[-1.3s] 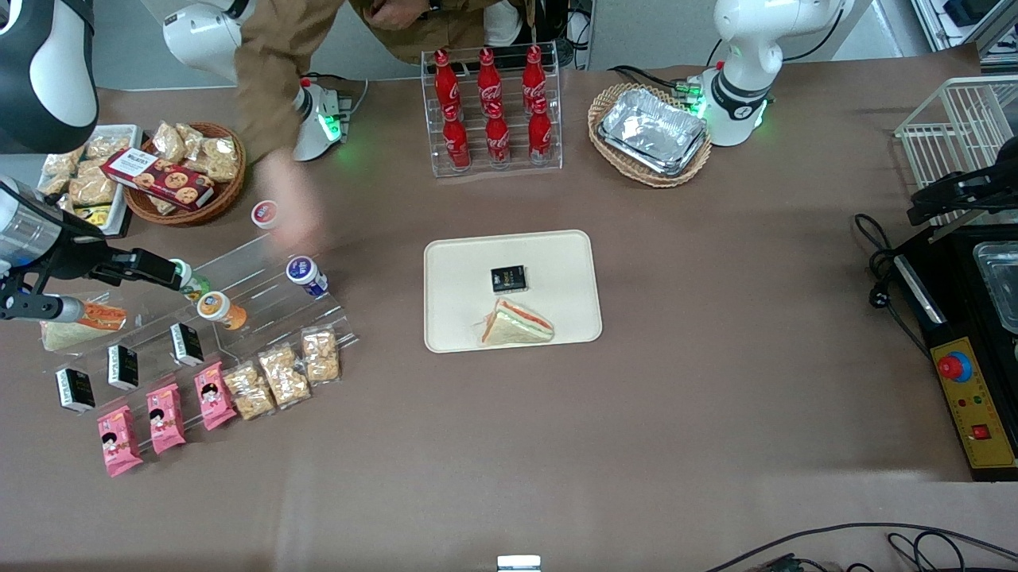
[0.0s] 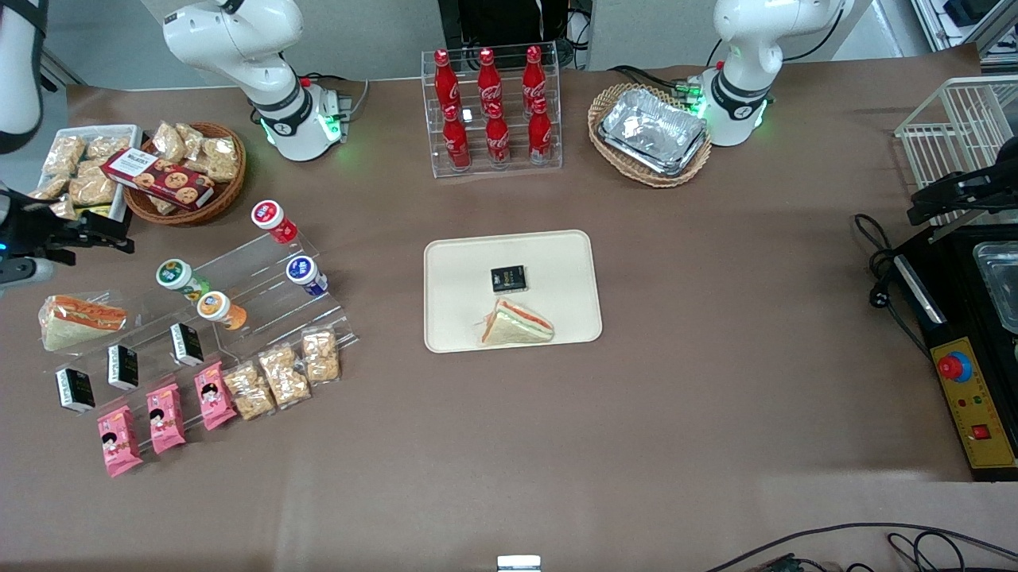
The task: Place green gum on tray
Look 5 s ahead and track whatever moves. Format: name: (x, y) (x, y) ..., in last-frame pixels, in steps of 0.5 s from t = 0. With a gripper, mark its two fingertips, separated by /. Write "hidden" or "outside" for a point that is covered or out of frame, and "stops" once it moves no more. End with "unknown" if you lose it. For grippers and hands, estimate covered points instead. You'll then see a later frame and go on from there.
green gum bottle: (183, 280) (183, 280) (183, 280) (183, 280) (170, 285) (146, 265) (199, 244) (346, 247) hidden hidden hidden
gripper: (79, 260)/(132, 248) (127, 267)/(174, 255) (150, 279)/(195, 268) (159, 284)/(199, 275) (157, 288)/(186, 282) (111, 264)/(143, 256) (165, 246)/(199, 241) (335, 237)/(367, 237) (407, 251)/(434, 252) (440, 262)/(465, 264) (441, 265)/(468, 267)

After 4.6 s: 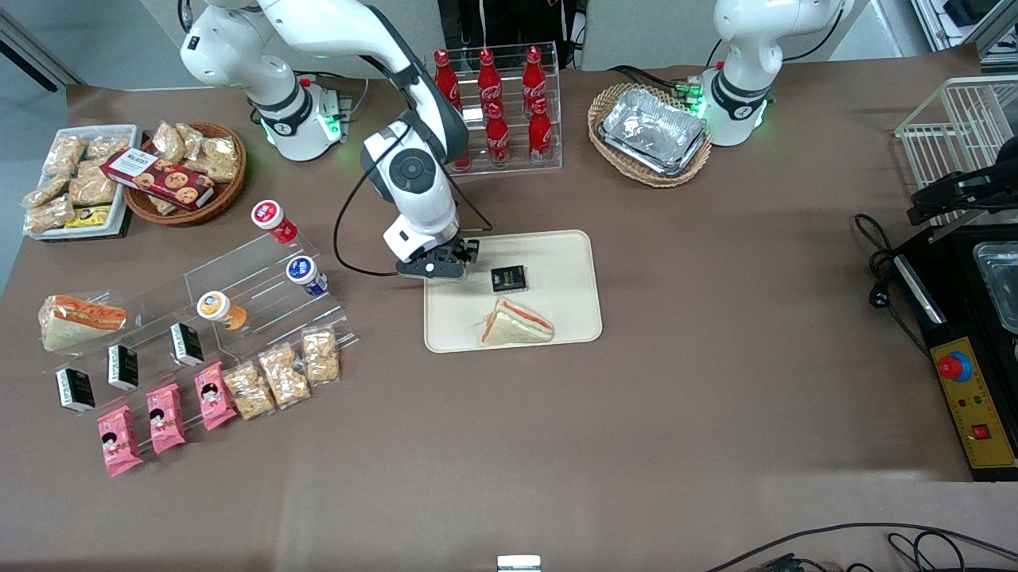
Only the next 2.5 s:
gripper: (441, 263)/(466, 265) (440, 265)/(469, 267) (433, 266)/(473, 269) (332, 280)/(377, 280) (200, 274)/(248, 273) (101, 260)/(155, 261)

